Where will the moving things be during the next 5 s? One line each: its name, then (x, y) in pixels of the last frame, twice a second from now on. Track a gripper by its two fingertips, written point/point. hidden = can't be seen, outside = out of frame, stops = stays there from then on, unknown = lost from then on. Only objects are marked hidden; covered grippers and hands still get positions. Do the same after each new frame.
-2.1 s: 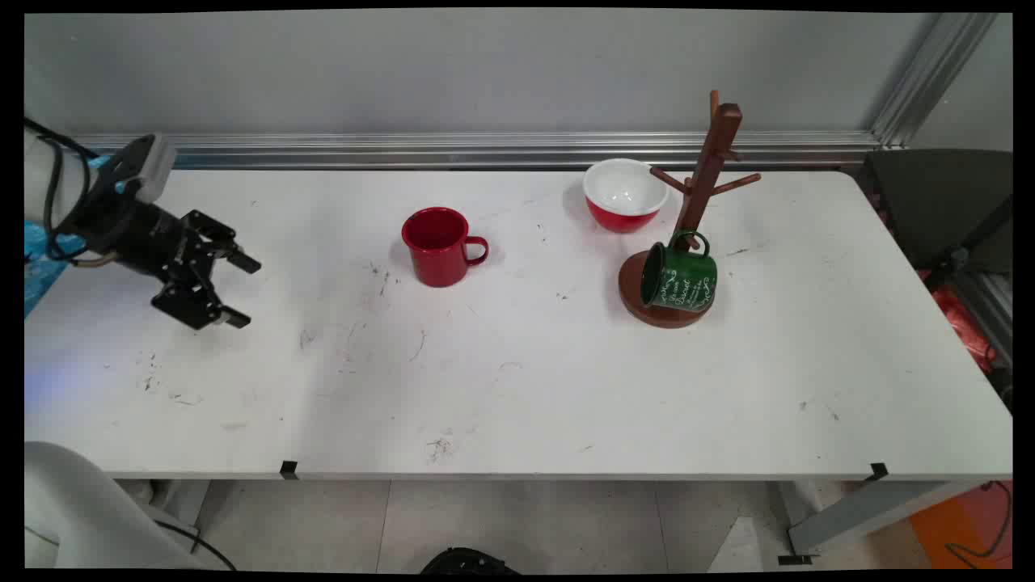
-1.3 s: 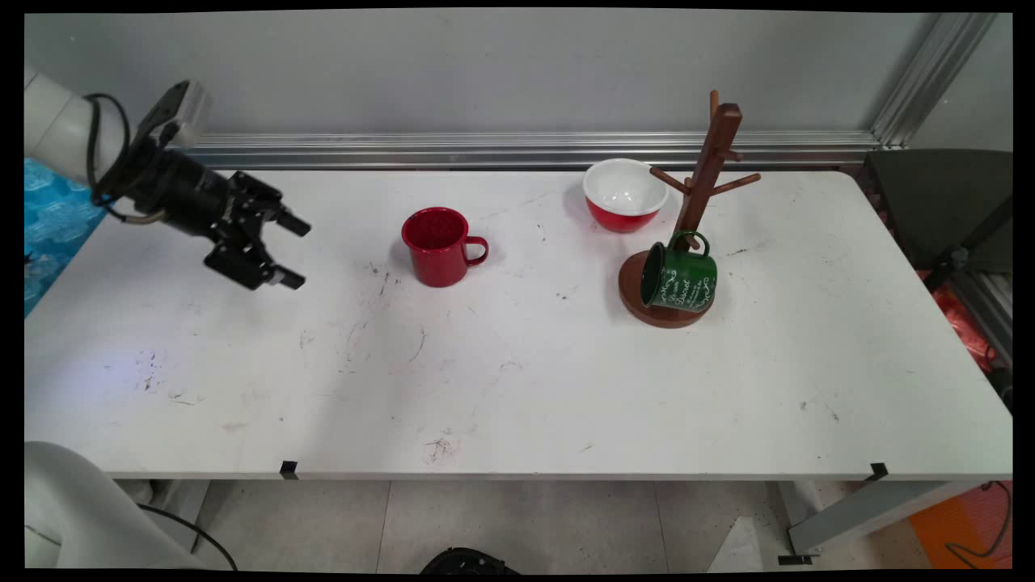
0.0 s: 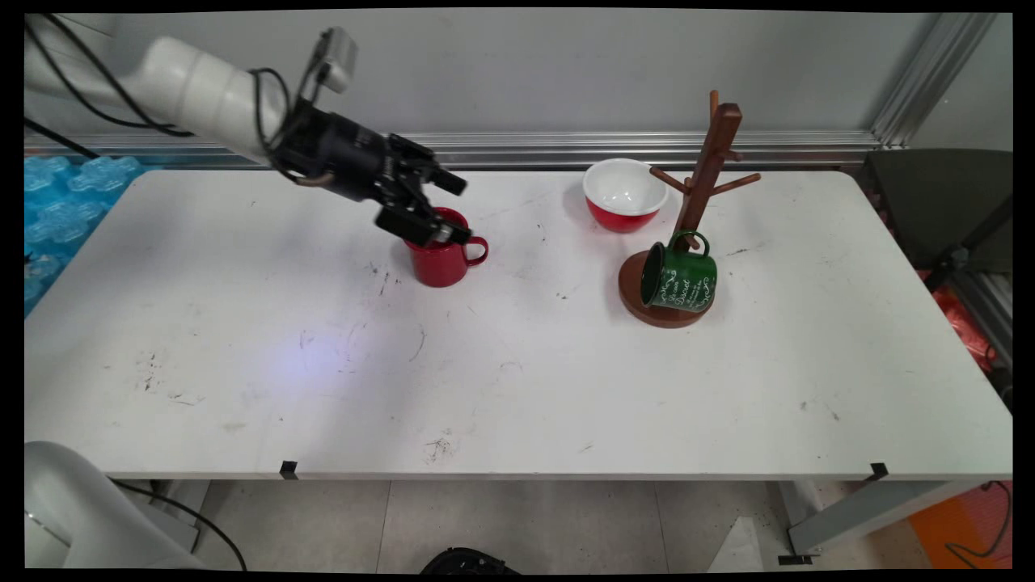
robot gripper: (469, 238)/(464, 188) (521, 248)/(512, 199) (560, 259)/(549, 211) (593, 269)/(578, 223) (618, 279)/(599, 234) (636, 285)/(616, 241) (650, 290)/(629, 246) (660, 293)/(639, 251) (669, 296)/(649, 256) (678, 297)/(661, 262) (683, 291)/(678, 281)

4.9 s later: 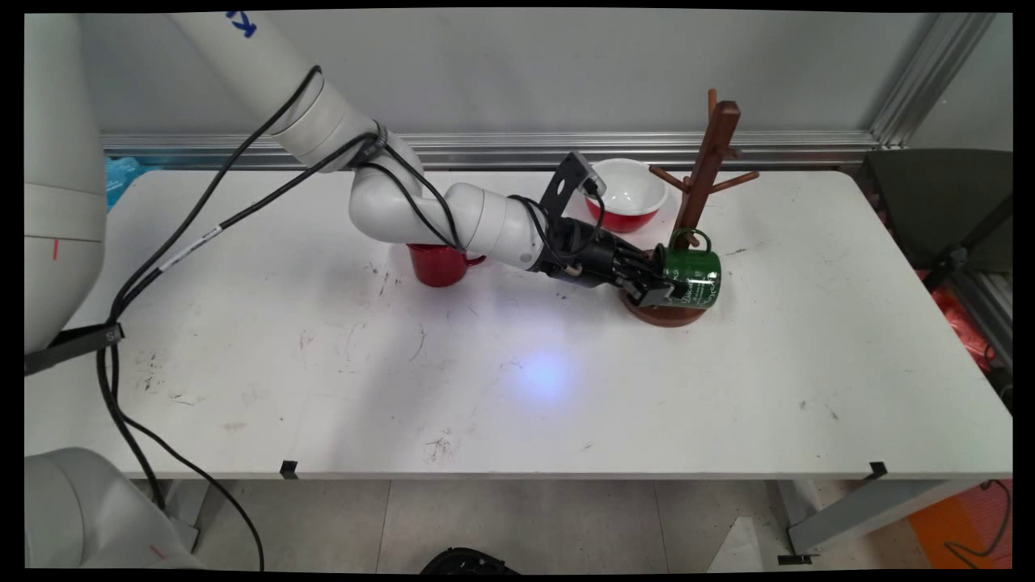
green mug: (686, 273) (681, 272) (676, 275) (675, 276) (658, 277) (600, 281) (575, 287) (559, 273) (545, 240) (519, 235) (487, 248)
robot gripper: (684, 291)/(679, 281) (679, 291)/(674, 282) (674, 296)/(670, 286) (672, 298)/(667, 288) (653, 300)/(648, 290) (590, 305)/(588, 295) (560, 315)/(561, 305) (541, 300)/(542, 290) (524, 266)/(526, 256) (498, 261)/(500, 252) (467, 271)/(469, 262)

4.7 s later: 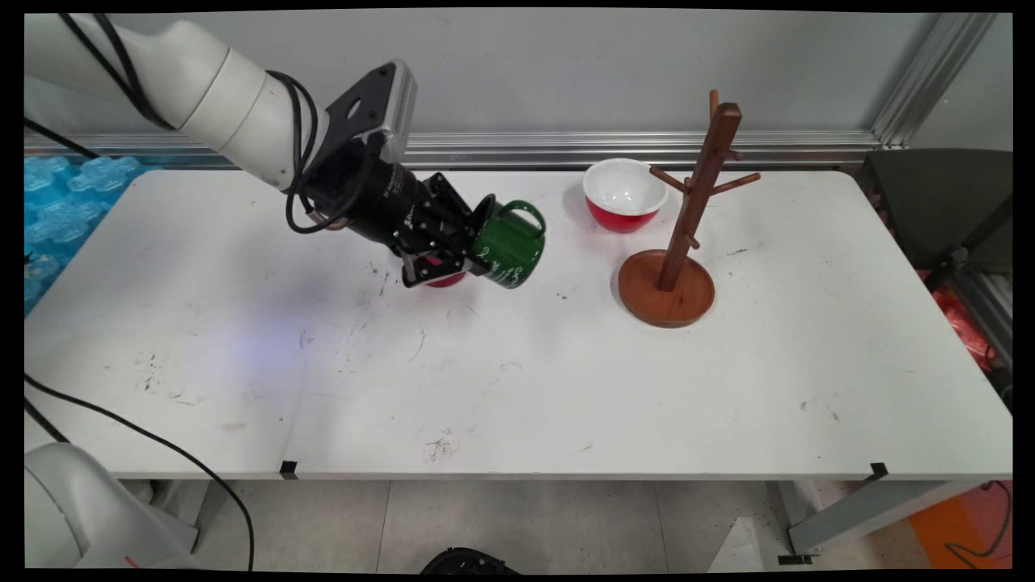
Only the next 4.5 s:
green mug: (506, 243) (477, 250) (454, 263) (431, 276) (421, 288) (421, 297) (429, 301) (437, 307) (443, 310) (446, 310)
robot gripper: (485, 268)/(487, 259) (458, 273)/(460, 263) (434, 285)/(436, 275) (411, 297)/(414, 287) (401, 308)/(404, 298) (402, 316)/(405, 306) (410, 321)/(413, 311) (416, 327)/(420, 317) (422, 330)/(425, 320) (425, 330)/(429, 320)

